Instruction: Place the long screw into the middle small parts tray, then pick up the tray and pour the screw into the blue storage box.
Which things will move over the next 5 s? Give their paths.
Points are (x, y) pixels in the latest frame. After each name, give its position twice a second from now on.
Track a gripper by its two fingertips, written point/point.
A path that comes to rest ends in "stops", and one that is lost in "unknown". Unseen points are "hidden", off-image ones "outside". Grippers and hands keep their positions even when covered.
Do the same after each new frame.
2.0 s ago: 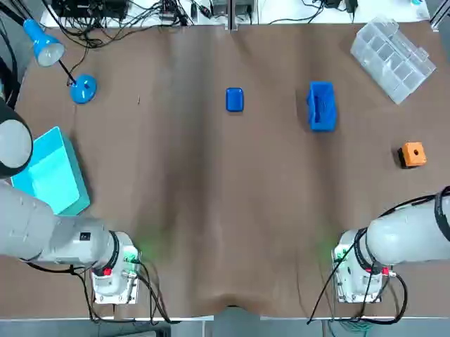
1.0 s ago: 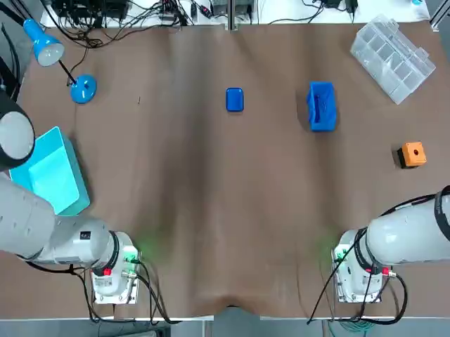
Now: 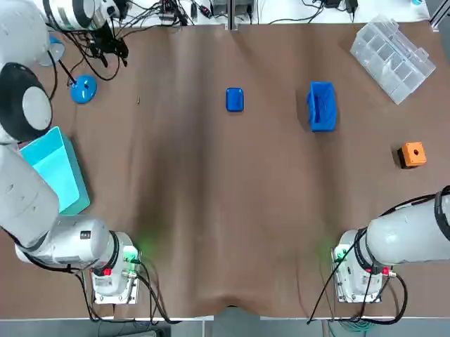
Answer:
long screw: (139, 100) (139, 100) (139, 100) (139, 100) (139, 100) (139, 100) (138, 97) (138, 89) (137, 81) (167, 70) (200, 73)
left gripper: (107, 67)/(126, 66) (121, 80)/(139, 77) (127, 88)/(143, 86) (130, 96)/(143, 94) (131, 99)/(143, 97) (133, 100)/(143, 99) (135, 98)/(142, 96) (135, 89)/(141, 88) (136, 81)/(139, 80) (165, 70)/(168, 69) (198, 73)/(202, 72)

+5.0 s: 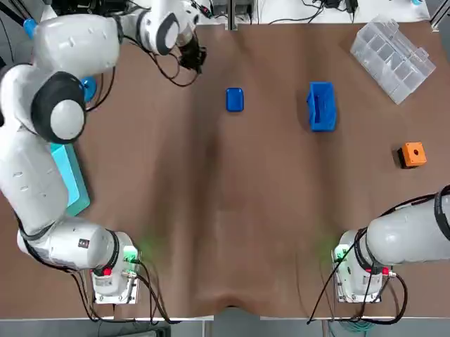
long screw: (200, 73) (222, 83) (231, 92) (234, 99) stops
left gripper: (198, 73)/(202, 72) (221, 83)/(224, 82) (229, 91)/(232, 91) (227, 91)/(234, 88) (187, 67)/(196, 65) (148, 44)/(157, 42) (116, 25)/(127, 24) outside outside outside outside
right gripper: outside outside outside outside outside outside (279, 59)/(294, 60) (262, 76)/(275, 78) (245, 92)/(256, 96) (238, 99)/(246, 103) (239, 98)/(245, 102)

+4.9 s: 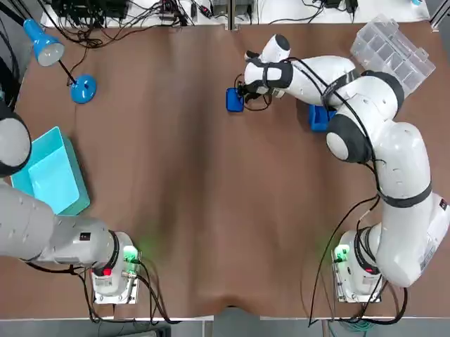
long screw: (235, 100) (235, 100) (235, 100) (235, 100) (234, 100) (234, 98) (234, 92) (248, 79) (271, 62) (314, 70) (330, 83)
small blue parts tray: (235, 100) (235, 100) (235, 100) (235, 100) (234, 100) (234, 97) (234, 91) (248, 78) (271, 62) (314, 69) (330, 82)
right gripper: (238, 98)/(245, 102) (239, 98)/(245, 102) (239, 98)/(244, 101) (240, 98)/(243, 101) (240, 98)/(243, 101) (240, 96)/(243, 98) (240, 89)/(243, 91) (255, 77)/(257, 79) (279, 62)/(281, 64) (322, 68)/(324, 70) (338, 78)/(340, 80)

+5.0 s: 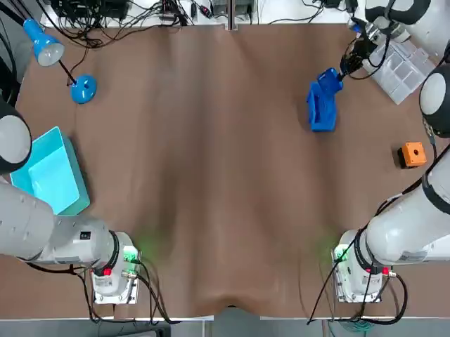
long screw: (330, 83) (335, 90) (339, 94) (341, 85) (339, 80) (338, 85) (336, 91) hidden hidden hidden hidden
small blue parts tray: (330, 82) (335, 90) (339, 93) (341, 84) (339, 79) (339, 81) (338, 85) (335, 88) (333, 88) (319, 81) (274, 79)
right gripper: (338, 78)/(340, 80) (342, 82)/(344, 84) (344, 84)/(346, 85) (345, 73)/(348, 75) (342, 68)/(345, 69) (340, 70)/(343, 71) (339, 74)/(342, 75) (336, 77)/(339, 79) (334, 77)/(337, 79) (319, 71)/(321, 72) (277, 73)/(279, 74)

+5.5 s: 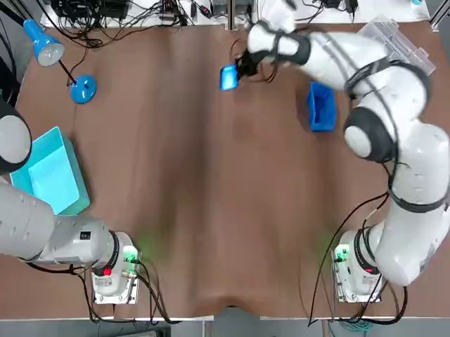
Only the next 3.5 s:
small blue parts tray: (229, 77) (213, 97) (213, 108) stops
right gripper: (236, 75)/(238, 77) (219, 95)/(222, 97) (219, 105)/(221, 107) (217, 100)/(226, 105) (240, 74)/(257, 73) (303, 37)/(325, 33) (368, 9)/(393, 6) outside

